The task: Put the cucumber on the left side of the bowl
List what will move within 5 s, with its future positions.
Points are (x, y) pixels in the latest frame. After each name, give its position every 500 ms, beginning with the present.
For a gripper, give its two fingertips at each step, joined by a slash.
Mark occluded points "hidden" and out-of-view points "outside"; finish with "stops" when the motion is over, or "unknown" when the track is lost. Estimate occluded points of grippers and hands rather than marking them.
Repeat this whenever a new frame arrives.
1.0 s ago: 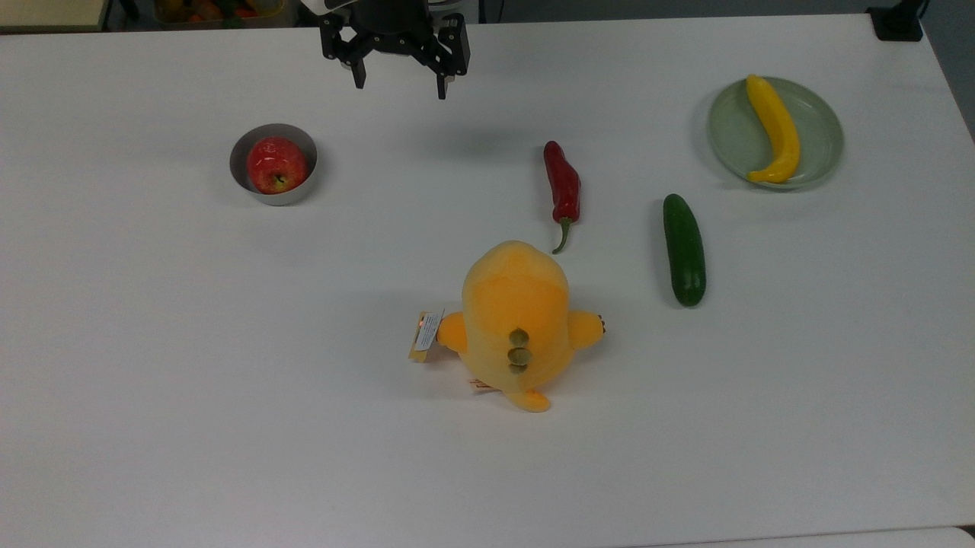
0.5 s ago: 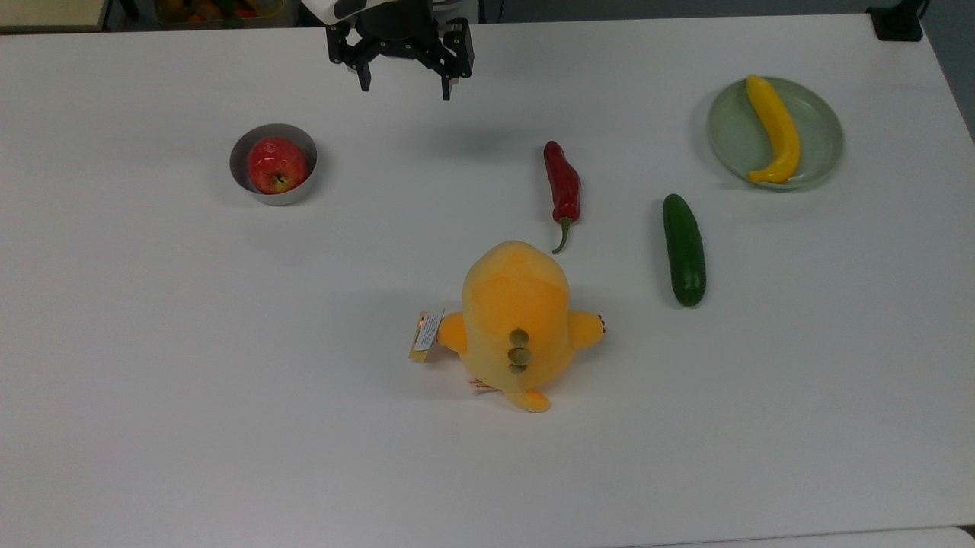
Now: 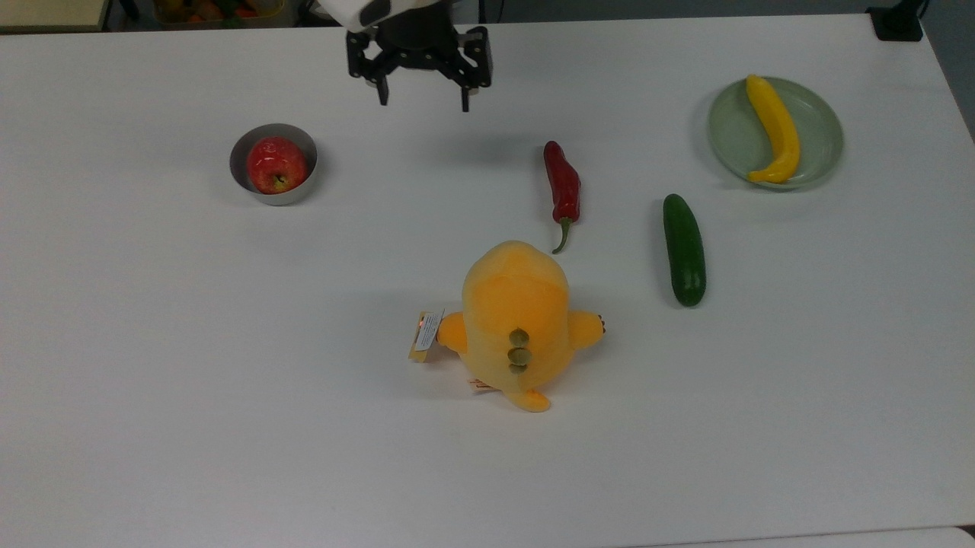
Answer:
green cucumber: (684, 250) (684, 250) (684, 250) (684, 250) (684, 250) (685, 251) (683, 246) (572, 183) (493, 135) (411, 141) (377, 163)
gripper: (390, 100)/(464, 106) (486, 145)/(558, 152) (570, 189)/(641, 197) (631, 213)/(701, 221) (656, 241)/(719, 249) (668, 254)/(701, 259) (671, 254)/(706, 258) (553, 192)/(586, 193) (459, 125)/(493, 122) (371, 134)/(405, 135) (356, 163)/(389, 165)

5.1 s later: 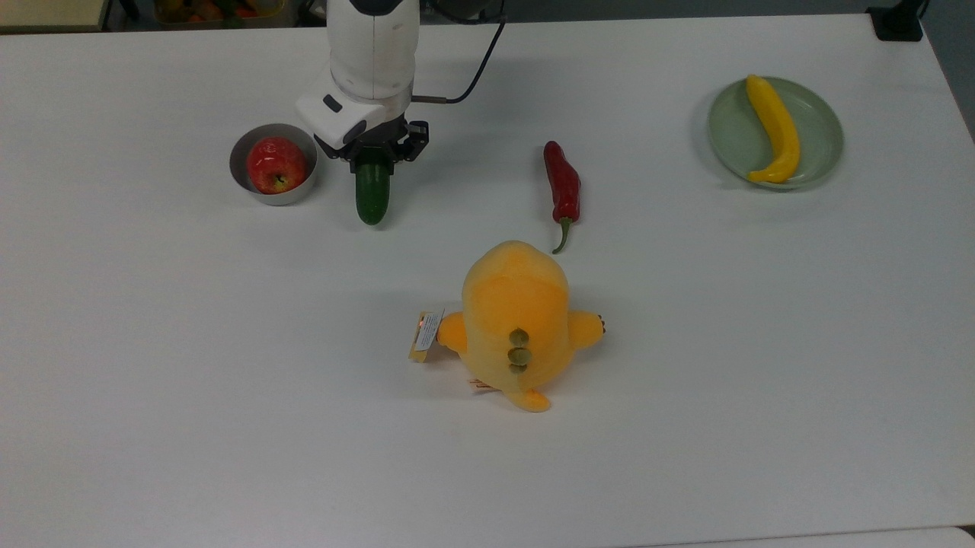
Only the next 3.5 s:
gripper: (355, 167)/(388, 168) (339, 164)/(393, 167) (331, 161)/(396, 165) (346, 113)/(420, 122) (344, 11)/(429, 19) (344, 21)/(426, 31) (342, 28)/(422, 38) (342, 34)/(422, 43)

